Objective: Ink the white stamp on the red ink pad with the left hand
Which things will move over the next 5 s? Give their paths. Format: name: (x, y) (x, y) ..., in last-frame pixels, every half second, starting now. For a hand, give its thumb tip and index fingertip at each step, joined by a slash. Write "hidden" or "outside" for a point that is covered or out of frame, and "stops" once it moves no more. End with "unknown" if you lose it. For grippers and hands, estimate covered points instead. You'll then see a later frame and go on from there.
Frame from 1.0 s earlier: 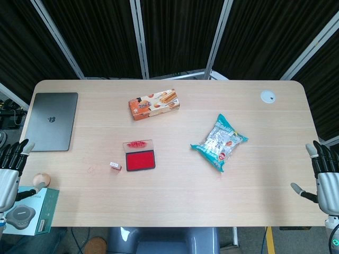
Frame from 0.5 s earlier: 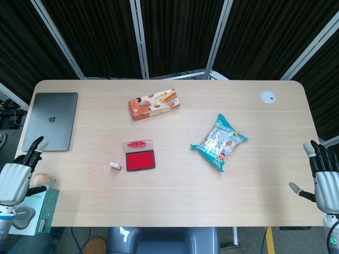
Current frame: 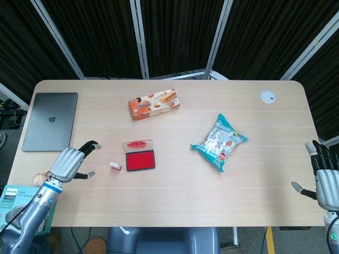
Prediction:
small white stamp: (115, 167) (115, 167) (115, 167) (115, 167) (116, 167) (116, 166) (117, 166) (127, 159) (134, 159) stops
left robot hand: (94, 173)/(101, 147) (110, 170)/(116, 155) (111, 169)/(115, 158) (112, 168)/(116, 159) (114, 168)/(118, 161) (115, 168)/(118, 161) (116, 167)/(119, 161) (126, 161)/(129, 154) (134, 161)/(137, 154) (136, 161)/(139, 154) (137, 161)/(139, 155)
right robot hand: (292, 183)/(307, 143) (297, 183)/(312, 144) (298, 183)/(312, 144) (297, 183)/(312, 145) (297, 184)/(312, 145) (297, 184)/(312, 145) (297, 184)/(312, 145) (299, 183)/(314, 144) (300, 183)/(316, 144) stops

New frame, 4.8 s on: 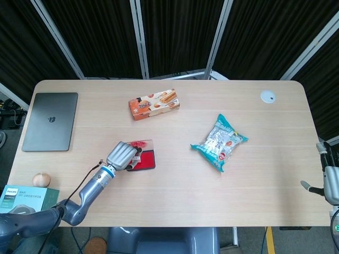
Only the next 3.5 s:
small white stamp: (136, 159) (136, 159) (135, 159) (122, 157) (118, 161) (116, 164) stops
left robot hand: (137, 161)/(139, 155) (137, 161)/(140, 155) (136, 161)/(139, 154) (122, 160)/(125, 152) (118, 162)/(121, 155) (115, 164)/(117, 158) (112, 164)/(115, 157) (106, 160)/(109, 152)

